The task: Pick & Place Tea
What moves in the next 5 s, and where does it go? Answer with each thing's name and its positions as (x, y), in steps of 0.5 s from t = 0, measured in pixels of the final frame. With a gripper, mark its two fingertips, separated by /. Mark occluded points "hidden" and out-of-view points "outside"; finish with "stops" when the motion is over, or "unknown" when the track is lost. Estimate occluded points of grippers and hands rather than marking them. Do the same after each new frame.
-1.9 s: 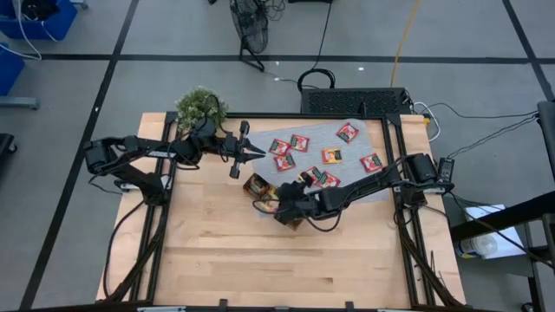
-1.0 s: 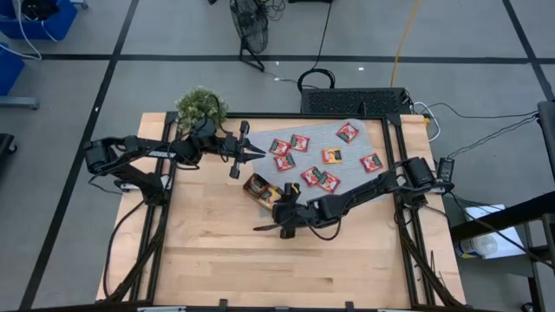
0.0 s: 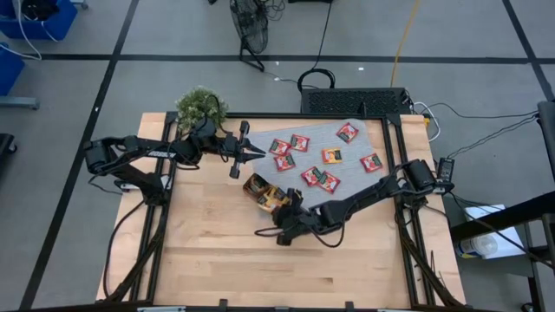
robot's right gripper: (271, 212)/(271, 212) (279, 205)/(279, 205) (276, 204)/(276, 204) (274, 200)/(276, 197) (267, 203)/(270, 197) (280, 191)/(284, 185) (277, 196)/(280, 190) (274, 196)/(276, 193) (276, 194)/(276, 194) (281, 194)/(281, 194) (280, 195)/(280, 195)

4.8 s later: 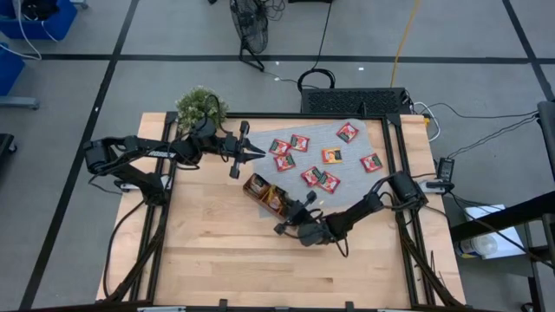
yellow tea packet: (331, 155) (331, 155) (331, 155) (331, 155) hidden hidden hidden hidden (313, 147) (302, 153) (290, 150)
robot's right gripper: (279, 197)/(279, 197) (280, 196)/(281, 195) (279, 195)/(286, 189) (292, 190)/(298, 184) (313, 162)/(319, 157) (317, 160)/(324, 155) (324, 162)/(330, 158) (327, 161)/(327, 161) (318, 152)/(318, 152) (312, 159)/(312, 159) (299, 157)/(299, 157)

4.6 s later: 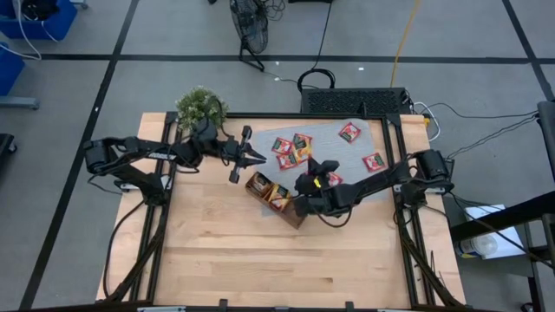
yellow tea packet: (301, 152) (287, 149) (282, 144) (280, 142) (277, 140) (267, 165) (265, 185) (272, 192) (277, 193) stops
robot's left gripper: (268, 160)/(267, 162) (272, 144)/(272, 146) (268, 130)/(272, 135) (273, 137)/(276, 143) (274, 138)/(275, 141) (273, 138)/(273, 138) (262, 189)/(262, 189) (270, 201)/(270, 201) (276, 199)/(276, 199) stops
robot's right gripper: (310, 157)/(310, 157) (296, 156)/(296, 156) (292, 148)/(292, 148) (287, 146)/(287, 146) (286, 145)/(286, 145) (285, 152)/(285, 152) (292, 145)/(292, 145) stops

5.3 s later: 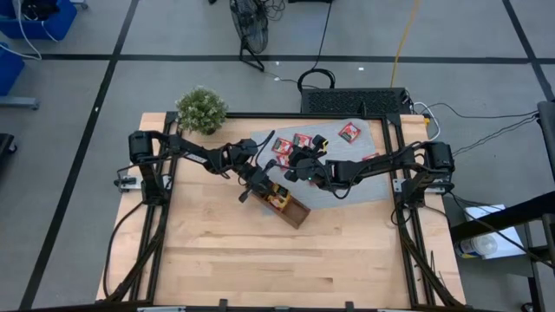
red tea packet: (283, 146) (283, 146) (283, 146) (283, 146) (283, 146) (283, 146) (283, 146) (283, 146) (283, 145) (283, 144) (282, 133)
robot's left gripper: (276, 197)/(276, 197) (276, 197)/(276, 197) (279, 194)/(276, 199) (285, 185)/(280, 192) (261, 151)/(259, 157) (245, 128)/(246, 133) (246, 130)/(247, 135) stops
robot's right gripper: (294, 145)/(294, 145) (294, 145)/(294, 145) (294, 145)/(294, 145) (294, 145)/(294, 145) (307, 150)/(307, 150) (300, 156)/(303, 148) (285, 157)/(285, 146) (290, 154)/(289, 145) (287, 153)/(287, 144) (287, 151)/(287, 151) (286, 138)/(286, 138)

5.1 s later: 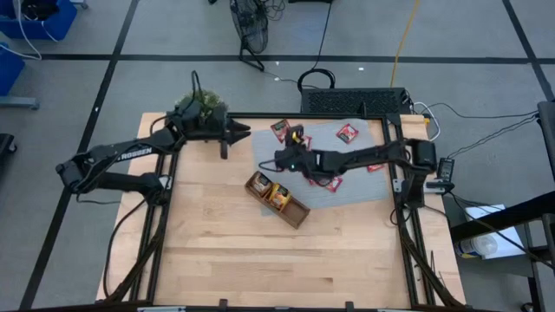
red tea packet: (282, 131) (281, 134) (280, 138) (277, 145) (270, 163) (274, 173) (276, 179) (276, 179) (276, 179) stops
robot's left gripper: (251, 129)/(252, 134) (264, 128)/(265, 130) (273, 133)/(274, 136) (275, 136)/(275, 136) (266, 157)/(266, 157) (274, 184)/(274, 184) (276, 175)/(276, 175) stops
robot's right gripper: (286, 136)/(286, 136) (283, 141)/(284, 141) (282, 143)/(282, 143) (281, 144)/(281, 143) (288, 153)/(290, 151) (301, 165)/(302, 161) (281, 189)/(282, 184) (280, 189)/(282, 182) (283, 180)/(285, 173) (278, 177)/(280, 172) (278, 177)/(278, 177)

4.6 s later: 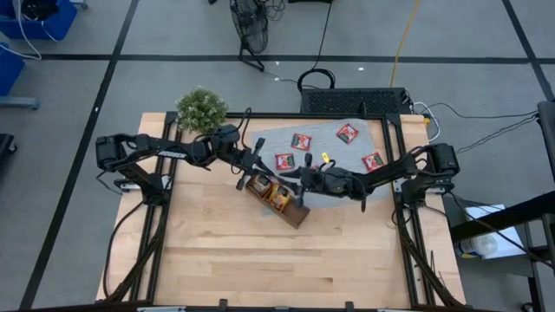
red tea packet: (277, 179) (281, 177) (285, 175) (293, 194) (299, 209) (300, 211) (298, 207) stops
robot's left gripper: (274, 176)/(274, 176) (274, 176)/(274, 176) (277, 163)/(276, 165) (272, 138)/(272, 143) stops
robot's right gripper: (277, 178)/(278, 174) (279, 174)/(279, 174) (285, 175)/(285, 175) (296, 197)/(296, 197) (296, 210)/(296, 210) (299, 206)/(299, 206) (300, 205)/(300, 205) (298, 206)/(302, 200) (304, 179)/(309, 172) (288, 162)/(291, 151) (281, 166)/(283, 154)

